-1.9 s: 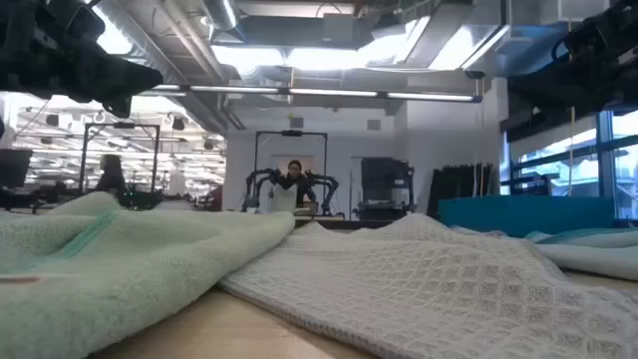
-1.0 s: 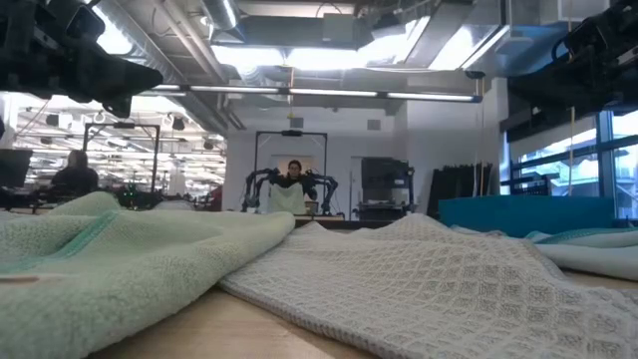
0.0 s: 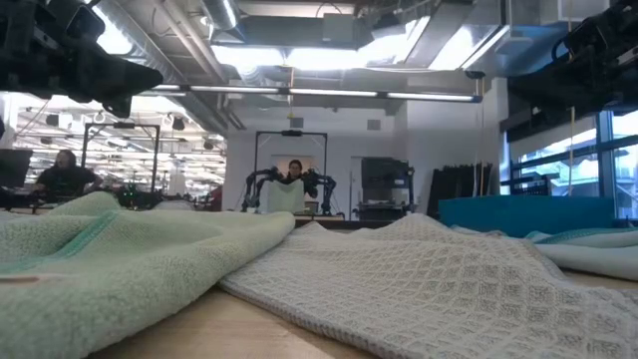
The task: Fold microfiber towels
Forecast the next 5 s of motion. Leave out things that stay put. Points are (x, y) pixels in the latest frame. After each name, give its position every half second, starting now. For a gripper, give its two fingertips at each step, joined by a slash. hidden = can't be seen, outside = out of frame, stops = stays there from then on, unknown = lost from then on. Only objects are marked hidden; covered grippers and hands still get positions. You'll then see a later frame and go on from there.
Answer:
robot's left gripper: (163, 81)/(161, 79) (163, 81)/(161, 79) (171, 88)/(171, 88) (170, 69)/(169, 67) (172, 53)/(171, 50) (232, 41)/(232, 39) (285, 126)/(286, 118) (378, 136)/(377, 126) (432, 195)/(432, 187) (417, 221)/(419, 216) (411, 229)/(412, 224)
robot's right gripper: (512, 82)/(509, 84) (512, 82)/(509, 84) (512, 80)/(509, 83) (511, 70)/(508, 73) (511, 98)/(508, 101) (488, 103)/(487, 105) (490, 114)/(486, 120) (488, 122)/(484, 127) stops

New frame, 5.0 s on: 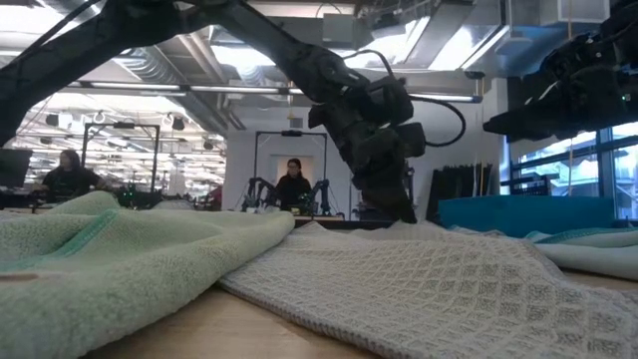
light green microfiber towel: (115, 264) (115, 264) (116, 265) (119, 266) (166, 264) (286, 258) (334, 253) (328, 244) (304, 230) (277, 217) (279, 220)
gray waffle-weave towel: (434, 284) (434, 283) (422, 257) (413, 254) (384, 246) (322, 220) (287, 185) (249, 164) (208, 147) (182, 130) (189, 135)
light blue towel with teal trim: (583, 251) (583, 251) (569, 248) (547, 242) (502, 238) (425, 230) (313, 207) (220, 184) (170, 159) (138, 135) (155, 142)
robot's left gripper: (411, 229)/(412, 224) (409, 226)/(409, 224) (414, 183)/(414, 184) (391, 182)/(391, 182) (370, 187)/(370, 187) (299, 182)/(299, 182) (278, 97)/(278, 97) (217, 88)/(217, 88) (202, 41)/(202, 41) (192, 20)/(192, 20) (195, 26)/(195, 26)
robot's right gripper: (491, 122)/(484, 126) (491, 123)/(484, 126) (491, 122)/(484, 126) (491, 122)/(484, 126) (491, 123)/(484, 126) (491, 122)/(484, 127) (491, 122)/(484, 128) (492, 120)/(485, 128) (492, 119)/(485, 128) (496, 91)/(482, 105) (426, 87)/(419, 95)

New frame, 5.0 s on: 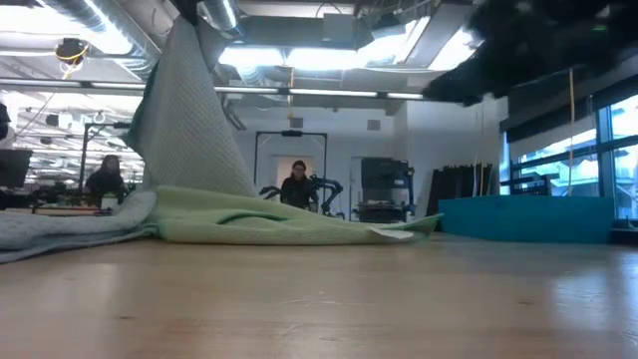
light green microfiber towel: (279, 220) (281, 222) (317, 228) (429, 229) (459, 239) (461, 241) (461, 241) (455, 241) (450, 241) (447, 241) (444, 241)
gray waffle-weave towel: (189, 135) (187, 135) (202, 142) (217, 149) (183, 162) (161, 157) (142, 156) (133, 192) (135, 206) stops
light blue towel with teal trim: (155, 142) (152, 147) (160, 153) (164, 167) (160, 189) (147, 194) (135, 194) (167, 202) stops
blue-gray textured towel: (62, 231) (62, 231) (74, 230) (115, 233) (127, 234) stops
robot's left gripper: (195, 26)/(195, 26) (200, 20)/(200, 20) (195, 43)/(195, 43) (190, 54)/(190, 54) (173, 79)/(173, 79) (179, 41)/(180, 45) (174, 52)/(176, 56) (152, 117)/(152, 121) (167, 126)/(155, 96) (101, 227)/(77, 232) (97, 191)/(79, 204)
robot's right gripper: (426, 87)/(419, 95) (304, 186)/(304, 187) (359, 264)/(359, 264) (564, 272)/(561, 275) outside outside outside (635, 270)/(631, 273) (631, 270)/(626, 273) stops

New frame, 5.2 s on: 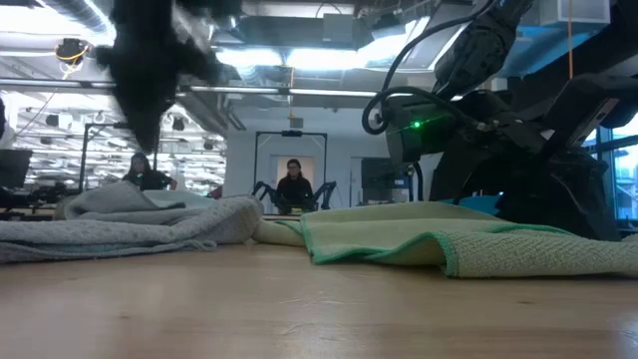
light green microfiber towel: (444, 241) (442, 241) (438, 241) (432, 242) (425, 240) (427, 231) (429, 223) (429, 223) (417, 216) (400, 215) (377, 223)
gray waffle-weave towel: (135, 206) (135, 206) (132, 204) (120, 202) stops
blue-gray textured towel: (128, 234) (126, 234) (92, 229) (71, 228) stops
robot's left gripper: (152, 156)/(146, 157) (152, 237)/(138, 242) (133, 212)/(123, 231) (111, 203)/(100, 222) (182, 128)/(178, 137) (240, 164)/(220, 164) (249, 242)/(227, 259) (254, 230)/(245, 240) (260, 178)/(260, 178) (283, 160)/(283, 160) (313, 146)/(313, 146)
robot's right gripper: (628, 268)/(622, 272) (624, 268)/(618, 272) (616, 268)/(611, 272) (616, 268)/(611, 272) (534, 229)/(529, 233) (468, 180)/(465, 183) (465, 173)/(462, 175) (465, 172)/(461, 175) (466, 173)/(463, 175) (468, 170)/(446, 183) (474, 143)/(452, 153)

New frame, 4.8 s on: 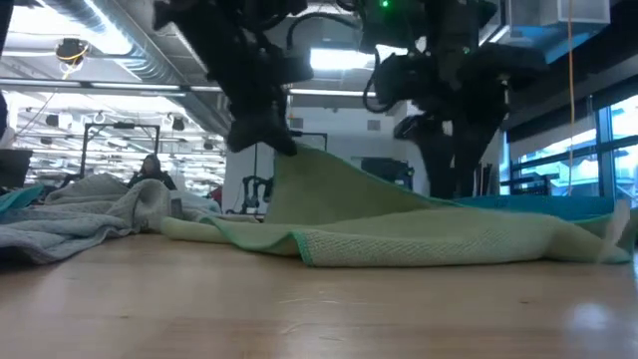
light green microfiber towel: (384, 219) (367, 227) (370, 234) (371, 237) (371, 237) (371, 237) (371, 237) (374, 234) (367, 201) stops
robot's left gripper: (293, 154)/(293, 154) (313, 176)/(313, 176) (310, 175)/(315, 181) (328, 180)/(332, 183) (330, 182)/(317, 176) (282, 194)/(247, 207) (317, 224)/(287, 256) (336, 199)/(320, 222) (357, 126)/(357, 127) (358, 97)/(358, 97) (360, 113)/(360, 115)
robot's right gripper: (464, 178)/(438, 187) (475, 96)/(454, 114) (500, 124)/(467, 140) (563, 158)/(516, 173) (578, 134)/(535, 149) (612, 99)/(561, 116) (618, 64)/(572, 85) (619, 71)/(573, 88) (631, 78)/(581, 94) (636, 53)/(573, 78) outside/(580, 200)

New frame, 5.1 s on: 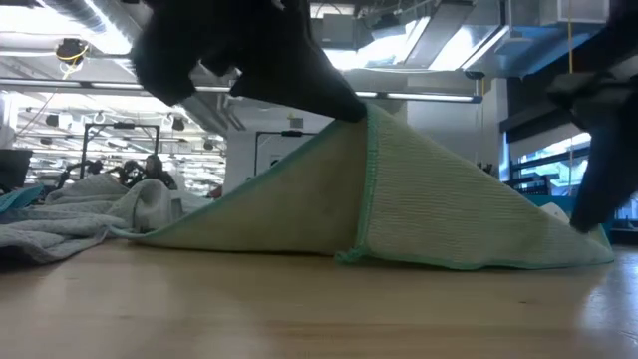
light green microfiber towel: (371, 201) (368, 214) (366, 224) (363, 232) (361, 239) (385, 222) (393, 242) (401, 247) (414, 263) (439, 272) (439, 272)
robot's left gripper: (360, 111)/(360, 114) (361, 138)/(362, 141) (328, 182)/(329, 185) (329, 189)/(330, 191) (329, 189)/(330, 191) (328, 190)/(329, 192) (326, 203)/(326, 206) (335, 249)/(336, 251) (328, 243)/(328, 245) (323, 235)/(323, 238) (371, 72)/(372, 71)
robot's right gripper: outside/(581, 226) (508, 229)/(463, 183) (452, 264)/(428, 228) (422, 256)/(408, 226) (422, 247)/(421, 245) (434, 189)/(429, 184) (495, 231)/(474, 221) (502, 233)/(476, 221) (568, 255)/(526, 243) (590, 240)/(543, 230) (574, 96)/(553, 97)

